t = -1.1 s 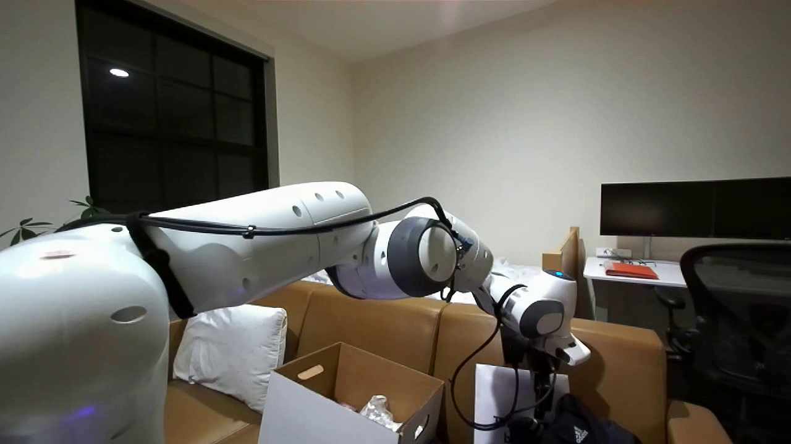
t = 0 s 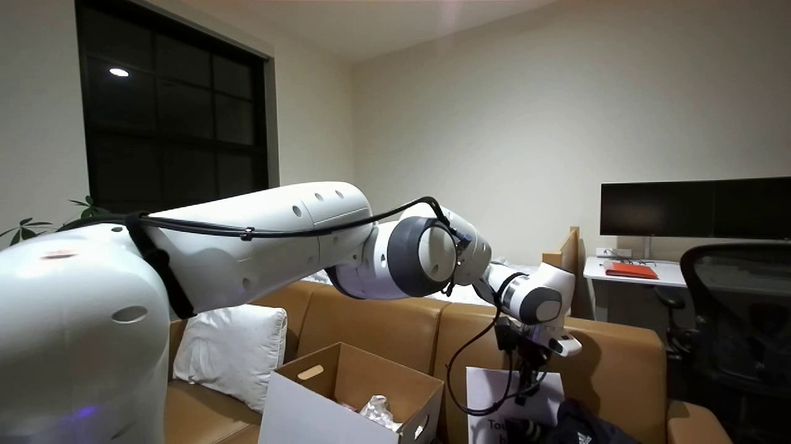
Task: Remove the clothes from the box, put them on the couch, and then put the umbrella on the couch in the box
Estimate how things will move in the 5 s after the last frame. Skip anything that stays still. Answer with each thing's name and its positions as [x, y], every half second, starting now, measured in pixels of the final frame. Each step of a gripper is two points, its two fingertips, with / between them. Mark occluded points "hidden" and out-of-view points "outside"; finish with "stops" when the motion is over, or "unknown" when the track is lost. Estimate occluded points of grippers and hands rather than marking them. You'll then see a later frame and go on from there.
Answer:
white paper sign with printed text: [513, 432] [506, 420] [483, 376] [447, 308] [405, 297] [372, 310] [358, 333] [364, 360] [370, 387] [372, 398] [372, 398]
gripper: [520, 405]/[519, 403] [517, 400]/[517, 400] [489, 347]/[489, 347] [453, 281]/[453, 281] [404, 254]/[404, 254] [380, 278]/[380, 278] [367, 266]/[369, 269] [386, 265]/[393, 272] [445, 275]/[450, 279] [495, 278]/[486, 275] [551, 286]/[526, 274]

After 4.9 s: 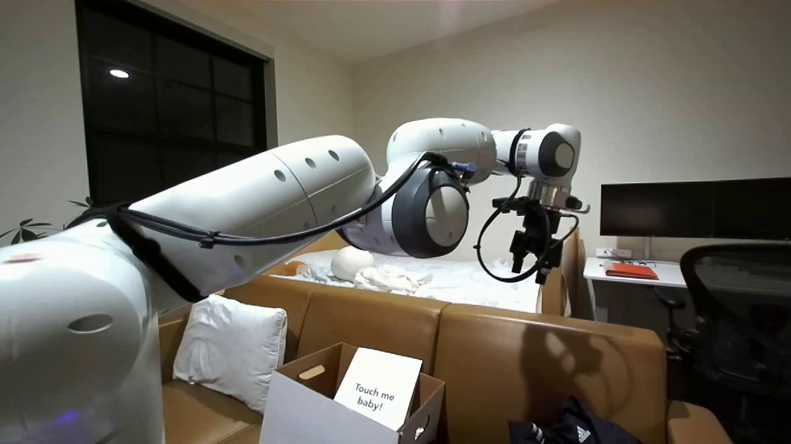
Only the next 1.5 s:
gripper: [539, 283]/[518, 274] [546, 295]/[516, 280] [505, 311]/[473, 294] [506, 321]/[469, 305]

